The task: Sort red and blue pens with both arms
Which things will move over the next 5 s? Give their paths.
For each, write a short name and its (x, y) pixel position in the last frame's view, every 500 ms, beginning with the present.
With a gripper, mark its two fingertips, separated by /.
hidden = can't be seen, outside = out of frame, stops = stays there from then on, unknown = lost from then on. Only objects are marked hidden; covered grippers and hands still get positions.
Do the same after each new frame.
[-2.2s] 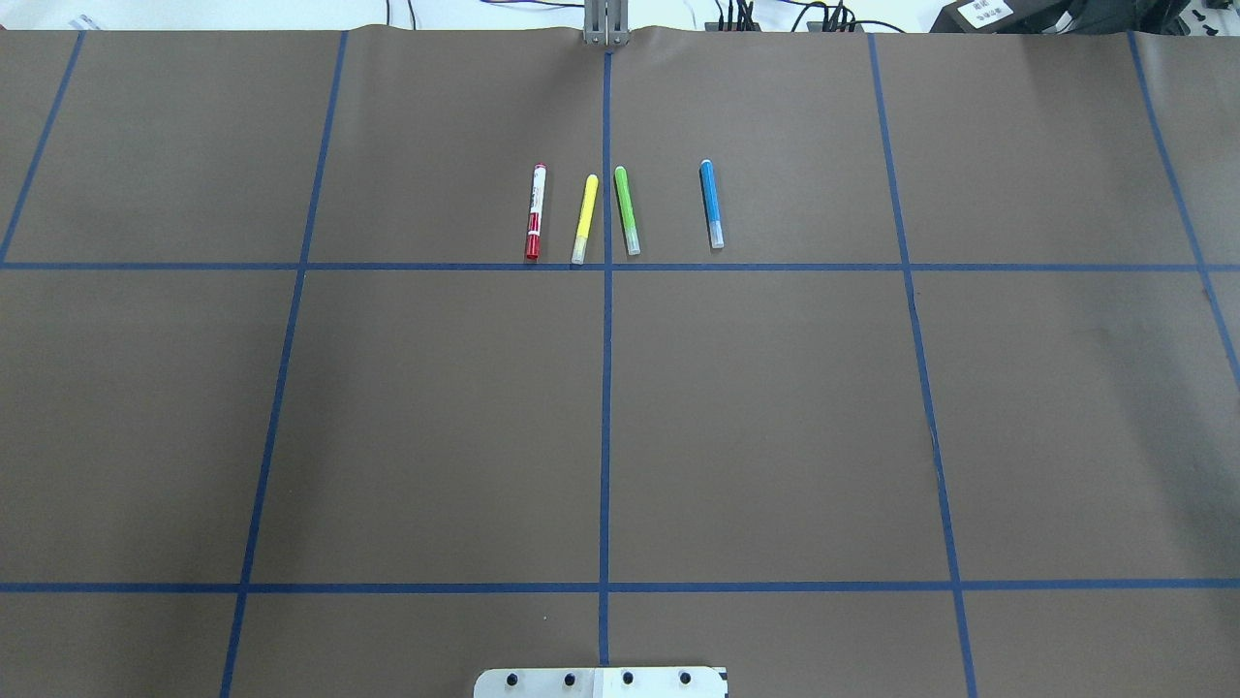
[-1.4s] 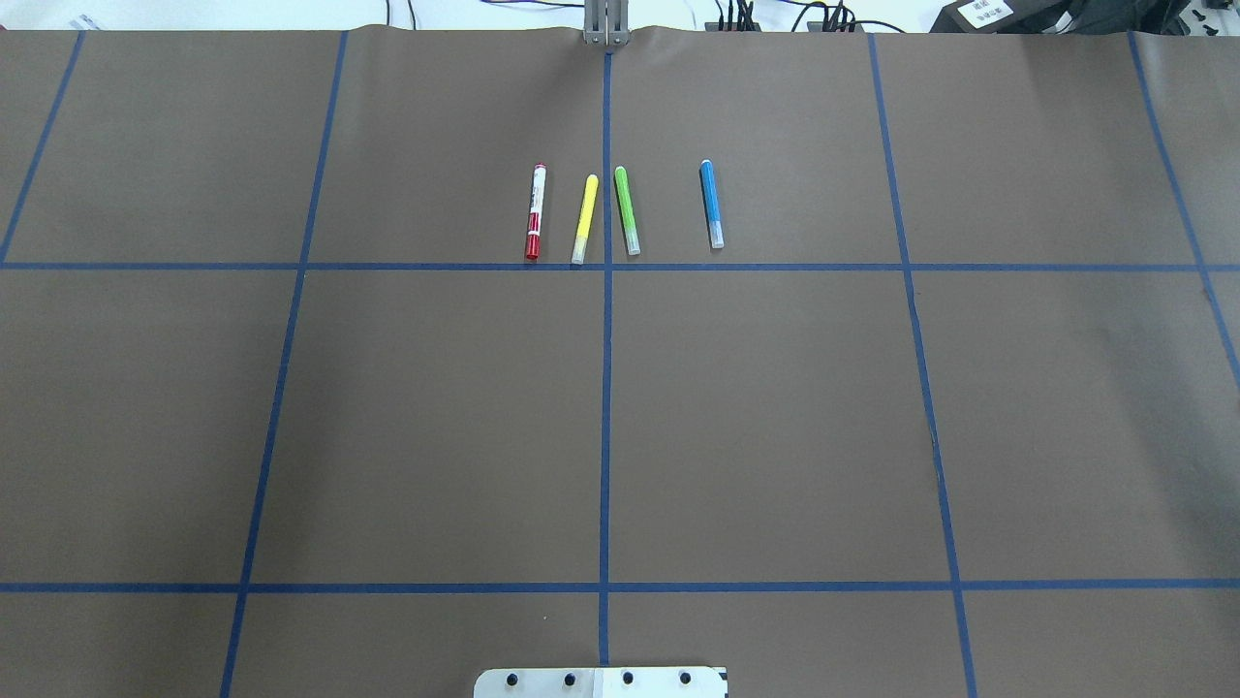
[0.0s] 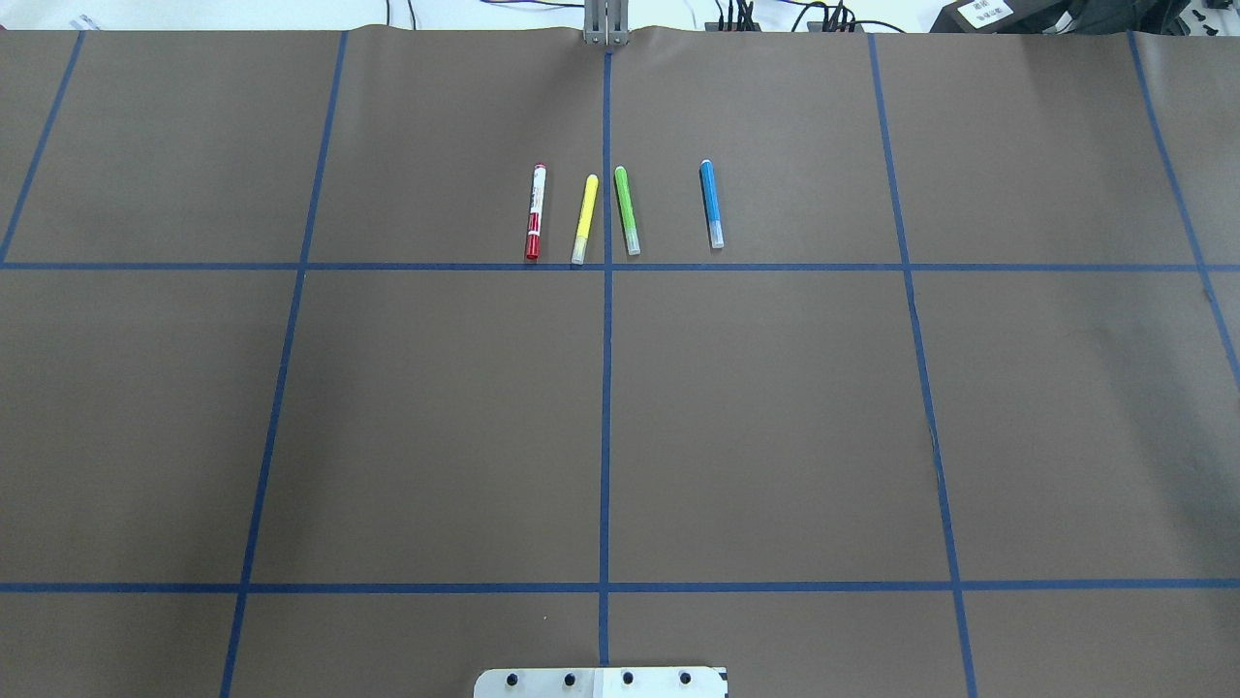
robot's left gripper: outside outside outside outside/(44, 156) (245, 151)/(322, 152) (407, 167)/(477, 164) (480, 197)/(543, 198) (503, 218)/(557, 221) (511, 227)/(556, 229) (520, 234)/(552, 236) (524, 238)/(548, 239)
robot's right gripper: outside outside outside outside outside outside outside (1149, 168)/(1226, 177) (1044, 142)/(1120, 155) (1021, 140)/(1097, 152) (1016, 139)/(1091, 151)

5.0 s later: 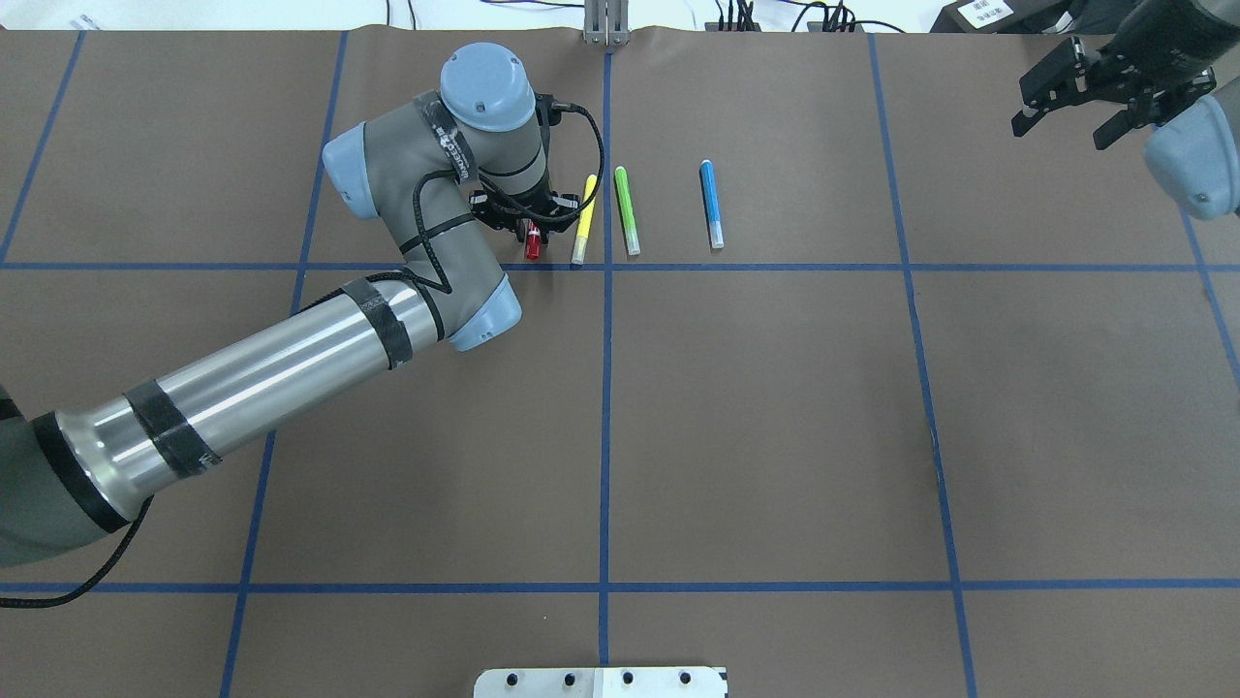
red and white marker: (535, 213) (508, 193) (467, 170) (303, 131) (121, 95) (4, 110) hidden hidden hidden hidden hidden
robot's left gripper: (524, 238)/(548, 239) (529, 234)/(540, 235) (478, 198)/(490, 197) (323, 157)/(335, 154) (130, 110)/(144, 106) (15, 119)/(31, 115) outside outside outside stops
robot's right gripper: (1016, 139)/(1091, 151) (1014, 138)/(1090, 150) (986, 115)/(1062, 127) (908, 103)/(981, 113) (796, 143)/(863, 155) (734, 199)/(796, 204) (705, 216)/(763, 217) (708, 229)/(759, 225) (704, 232)/(750, 226) (711, 236)/(739, 232) (718, 234)/(729, 232)

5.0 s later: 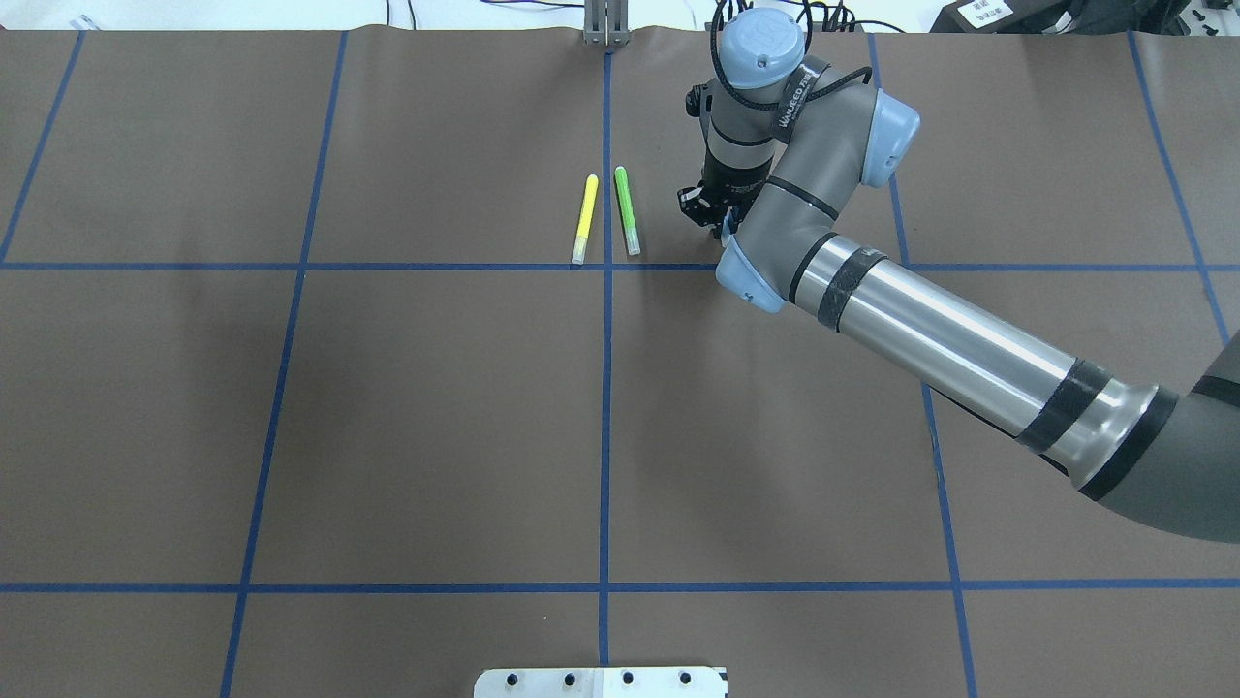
blue pen: (719, 204) hidden hidden (962, 118) (1004, 114) hidden hidden (1217, 190) (1222, 196) (1234, 198) hidden
robot's right gripper: (718, 234)/(729, 232) (741, 196)/(754, 194) (844, 174)/(857, 170) (972, 152)/(985, 147) (1072, 169)/(1086, 163) (1152, 194)/(1167, 188) (1210, 223)/(1226, 217) (1233, 232)/outside (1238, 245)/outside outside outside

